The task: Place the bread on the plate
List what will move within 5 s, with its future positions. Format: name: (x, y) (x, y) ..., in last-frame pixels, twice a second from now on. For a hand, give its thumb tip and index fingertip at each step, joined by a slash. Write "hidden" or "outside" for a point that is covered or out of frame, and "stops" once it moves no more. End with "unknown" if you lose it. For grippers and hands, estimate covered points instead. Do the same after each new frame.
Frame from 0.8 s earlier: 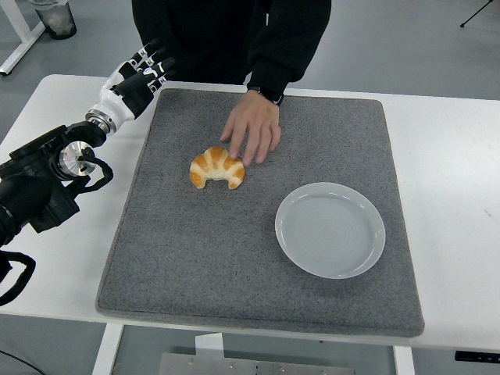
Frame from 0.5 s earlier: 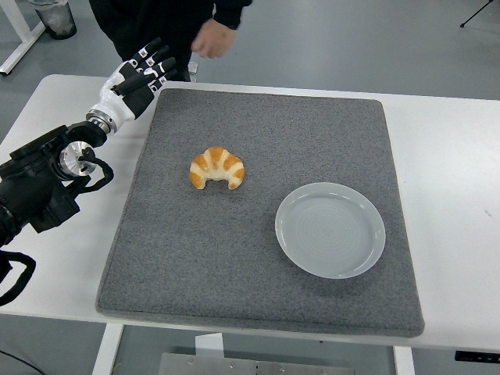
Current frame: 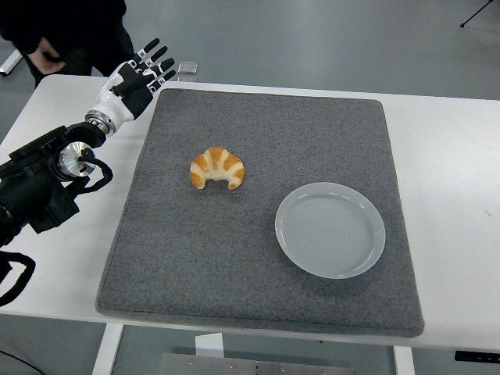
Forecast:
croissant bread: (217, 167) (217, 167) (217, 167) (217, 167) (217, 167) (217, 167) (217, 167) (217, 167) (217, 167) (212, 143) (178, 100)
black and white robot hand: (173, 61)/(159, 40) (173, 59)/(158, 38) (199, 52)/(183, 18) (224, 65)/(212, 18) (221, 141)/(230, 86) (197, 176)/(218, 120) (216, 185)/(232, 131) (223, 187)/(241, 134) (225, 184)/(239, 146) (220, 157)/(231, 130) (187, 112)/(195, 87)

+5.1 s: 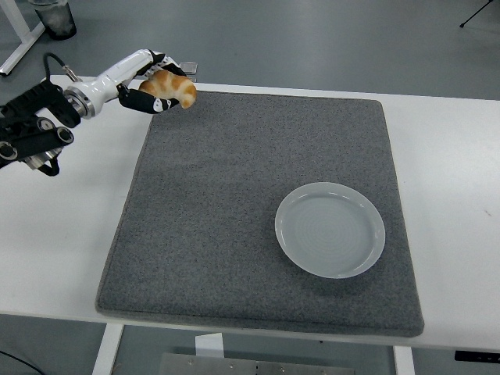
croissant bread: (168, 89) (178, 6) (311, 102) (367, 192) (331, 219) (322, 217) (323, 219) (324, 217) (328, 214) stops
black and white robot hand: (178, 102)/(185, 76) (187, 20)/(194, 2) (316, 119)/(337, 96) (367, 206)/(397, 186) (332, 231)/(359, 213) (324, 230)/(349, 211) (326, 232)/(353, 210) (325, 233)/(363, 194) (346, 158)/(371, 94) (299, 34)/(284, 12) (222, 3)/(201, 0)

